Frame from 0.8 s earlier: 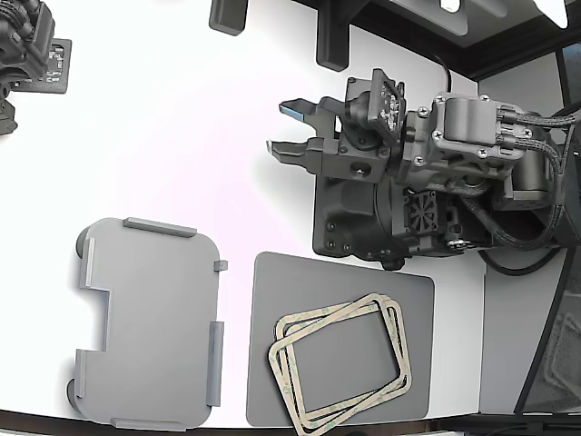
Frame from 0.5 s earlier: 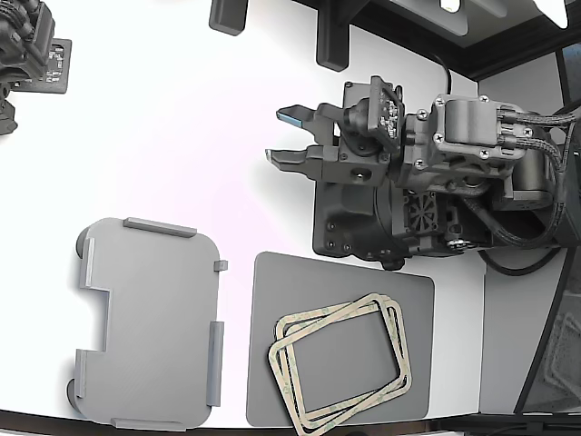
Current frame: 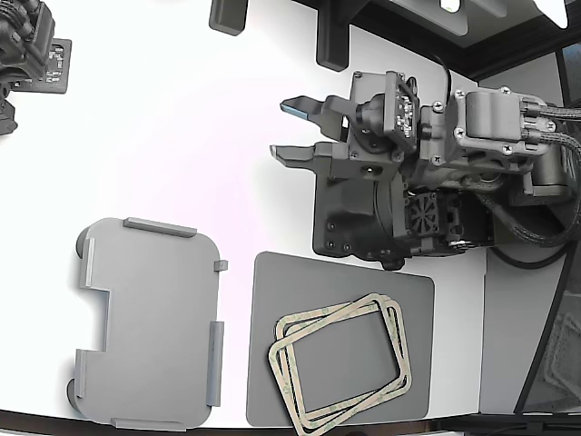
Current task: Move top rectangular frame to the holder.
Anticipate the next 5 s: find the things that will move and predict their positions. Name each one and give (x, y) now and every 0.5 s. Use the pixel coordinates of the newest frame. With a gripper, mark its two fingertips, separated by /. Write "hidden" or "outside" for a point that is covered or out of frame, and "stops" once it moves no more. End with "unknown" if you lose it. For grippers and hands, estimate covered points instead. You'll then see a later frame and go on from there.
beige rectangular frame: (340, 364) (340, 364) (340, 364) (340, 364) (340, 364) (340, 364) (340, 364) (340, 364) (341, 365) (342, 373) (286, 367)
black robot gripper: (281, 105)/(271, 150) (287, 229)/(288, 282) (312, 291)/(316, 334) (322, 332)/(329, 365) (309, 324)/(318, 356) (300, 321)/(312, 351) (298, 323)/(309, 350) (299, 327)/(307, 347) (300, 331)/(305, 340) (309, 332)/(312, 338) (285, 324)/(285, 328)

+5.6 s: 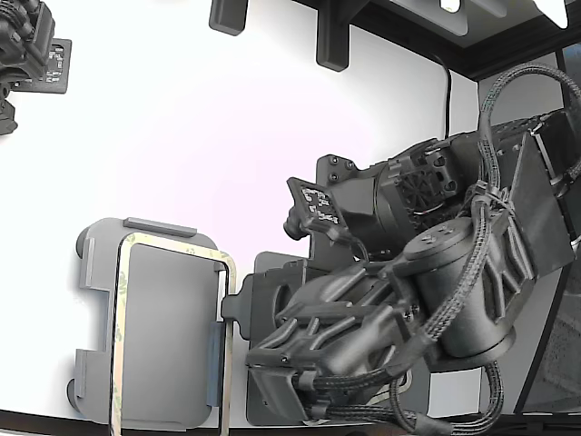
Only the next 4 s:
beige rectangular frame: (172, 345) (163, 337) (154, 329) (152, 324) stops
black robot gripper: (224, 310)/(221, 307) (214, 305)/(212, 302) (204, 300)/(202, 298) (202, 295)/(200, 294) (205, 296)/(201, 294) (211, 272)/(197, 275) (238, 166)/(214, 190) (280, 97)/(267, 138) (279, 106)/(269, 147)

